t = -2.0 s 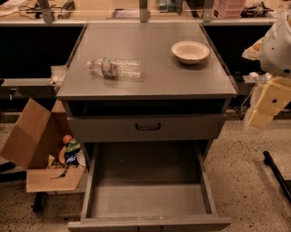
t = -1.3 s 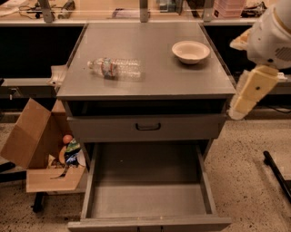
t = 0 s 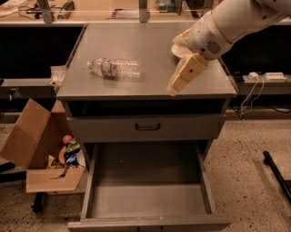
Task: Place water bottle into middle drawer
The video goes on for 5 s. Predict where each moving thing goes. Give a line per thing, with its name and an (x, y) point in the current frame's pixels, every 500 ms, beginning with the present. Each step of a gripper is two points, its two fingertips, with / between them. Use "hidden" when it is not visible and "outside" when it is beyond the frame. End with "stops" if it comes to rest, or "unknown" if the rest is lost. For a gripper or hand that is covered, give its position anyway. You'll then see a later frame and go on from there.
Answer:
robot gripper with yellow fingers: (172, 92)/(173, 41) (162, 88)/(166, 40) (148, 82)/(155, 37) (141, 80)/(150, 38) (138, 77)/(149, 37) (132, 76)/(142, 39) (122, 76)/(132, 40) (118, 81)/(126, 45) (115, 80)/(122, 51) (114, 78)/(118, 56) (112, 75)/(114, 62)

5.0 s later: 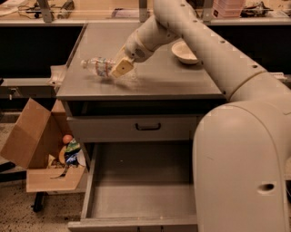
clear plastic water bottle: (110, 69) (113, 73) (116, 77) (122, 96) (127, 115) (133, 134) (139, 151) (147, 162) (155, 172) (160, 178) (163, 182)
robot gripper with yellow fingers: (112, 75)/(114, 62) (117, 81)/(118, 65) (121, 86)/(122, 67) (125, 105)/(126, 86) (130, 124)/(130, 105) (135, 142)/(134, 124) (141, 159)/(140, 141) (148, 170)/(148, 152) (156, 179)/(157, 163) (161, 185)/(163, 170) (163, 189)/(165, 174)

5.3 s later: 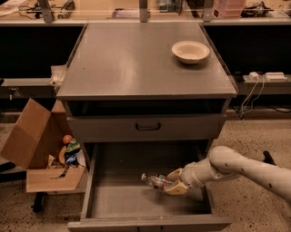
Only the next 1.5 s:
clear plastic water bottle: (165, 184) (166, 187) (165, 188) (165, 191)
robot gripper with yellow fingers: (165, 191)/(166, 177) (166, 194)/(167, 180) (165, 194)/(166, 182) (165, 198)/(166, 180)

